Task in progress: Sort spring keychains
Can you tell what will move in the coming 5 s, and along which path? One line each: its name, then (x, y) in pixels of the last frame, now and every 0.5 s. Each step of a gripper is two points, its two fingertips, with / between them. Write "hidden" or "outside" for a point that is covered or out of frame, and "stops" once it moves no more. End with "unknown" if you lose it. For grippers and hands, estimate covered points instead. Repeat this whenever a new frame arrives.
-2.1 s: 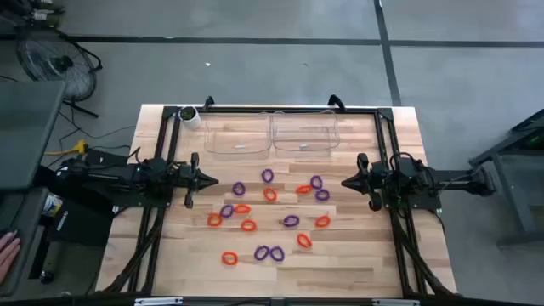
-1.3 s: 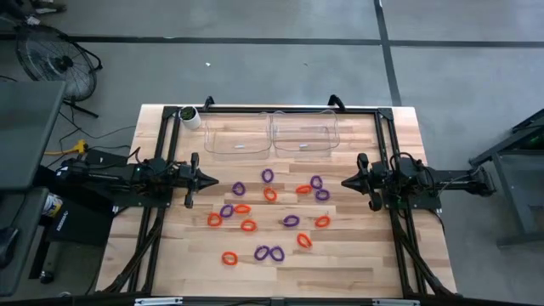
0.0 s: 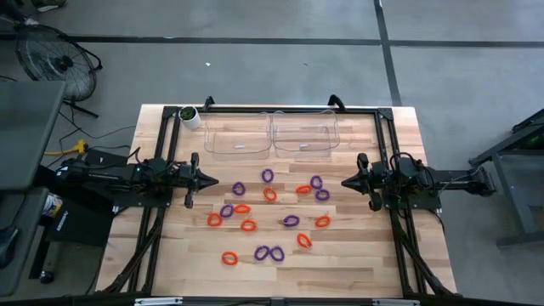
robot's right gripper: (341, 184)/(341, 183) (341, 184)/(341, 183) (341, 184)/(341, 183) (341, 184)/(341, 183) (341, 181)/(341, 181) (340, 176)/(340, 176) (342, 162)/(342, 162) (327, 178)/(327, 178) (320, 187)/(324, 186) (315, 180)/(326, 176) (317, 182)/(326, 179)

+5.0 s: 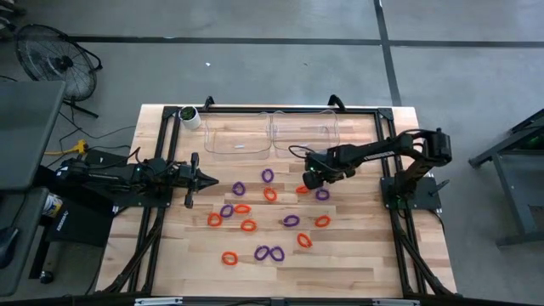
purple spring keychain: hidden hidden hidden hidden hidden (303, 146) hidden hidden hidden (322, 138) (322, 138)
purple spring keychain: (322, 195) (322, 195) (322, 195) (320, 201) (318, 207) stops
robot's right gripper: (317, 182)/(326, 179) (322, 183)/(329, 181) (325, 187)/(326, 186) (322, 193)/(322, 193) (314, 181)/(314, 181) (310, 145)/(310, 145) (322, 136)/(323, 136) (322, 135)/(328, 132) (313, 154)/(321, 147) (311, 184)/(311, 174) (304, 197)/(303, 187)

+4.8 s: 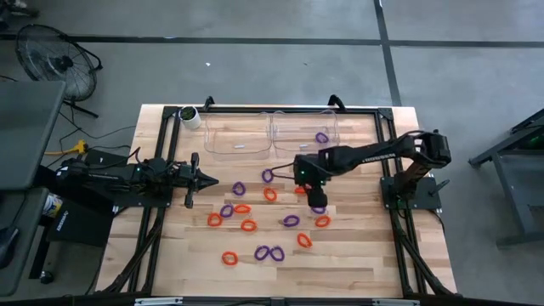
orange spring keychain: (303, 190) (303, 190) hidden hidden hidden (285, 176) (268, 152) (254, 133) (252, 155) stops
robot's right gripper: (305, 194)/(304, 184) (306, 198)/(304, 187) (302, 199)/(300, 190) (300, 197)/(300, 191) (298, 193)/(298, 192) (280, 176)/(280, 175) (259, 145)/(259, 144) (252, 137)/(253, 134) (253, 141)/(257, 131) (274, 165)/(278, 155) (294, 190)/(298, 181)

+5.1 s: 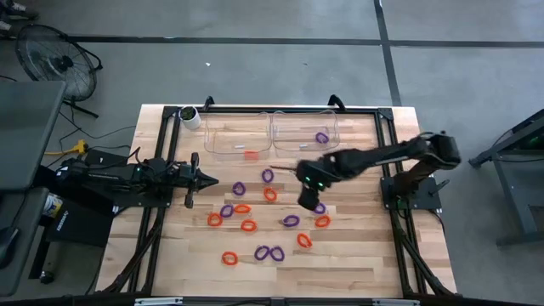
purple spring keychain: (318, 207) hidden hidden hidden hidden (306, 177) (306, 162) (307, 143) (308, 144) (309, 150) (309, 150)
robot's right gripper: (303, 196)/(307, 187) (314, 214)/(319, 206) (314, 216)/(319, 207) (318, 209)/(320, 206) (317, 206)/(317, 206) (306, 188)/(306, 188) (308, 142)/(308, 142) (309, 141)/(312, 140) (307, 143)/(314, 138) (311, 185)/(314, 176) (332, 220)/(329, 209)

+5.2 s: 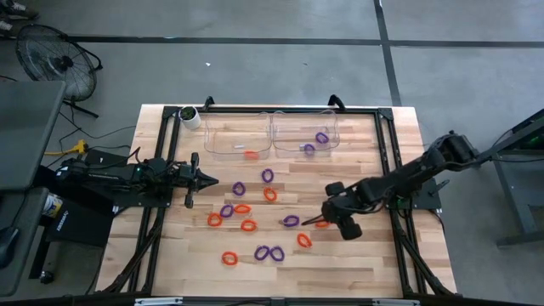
orange spring keychain: (322, 221) (322, 221) (321, 221) (321, 220) (320, 219) (307, 210) (280, 182) (253, 151) (248, 139) stops
robot's right gripper: (333, 222)/(329, 212) (324, 222)/(320, 211) (322, 222)/(318, 212) (323, 224)/(320, 216) (322, 219)/(322, 219) (308, 213)/(308, 212) (280, 172)/(280, 171) (254, 145)/(254, 145) (249, 134)/(251, 131) (249, 142)/(254, 134) (274, 175)/(279, 166)

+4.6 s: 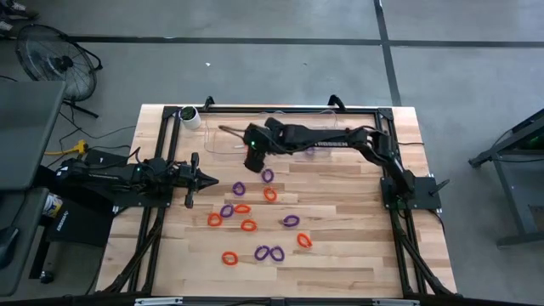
orange spring keychain: (304, 241) (304, 241) (304, 241) hidden hidden hidden hidden hidden hidden hidden (292, 204)
robot's right gripper: (252, 148)/(256, 139) (282, 181)/(287, 172) (301, 208)/(306, 198) (310, 230)/(314, 220) (309, 239)/(313, 230) (304, 240)/(310, 231) (304, 241)/(309, 231) (308, 238)/(311, 233) (310, 235)/(310, 234) (307, 228)/(307, 228) (293, 199)/(293, 199)

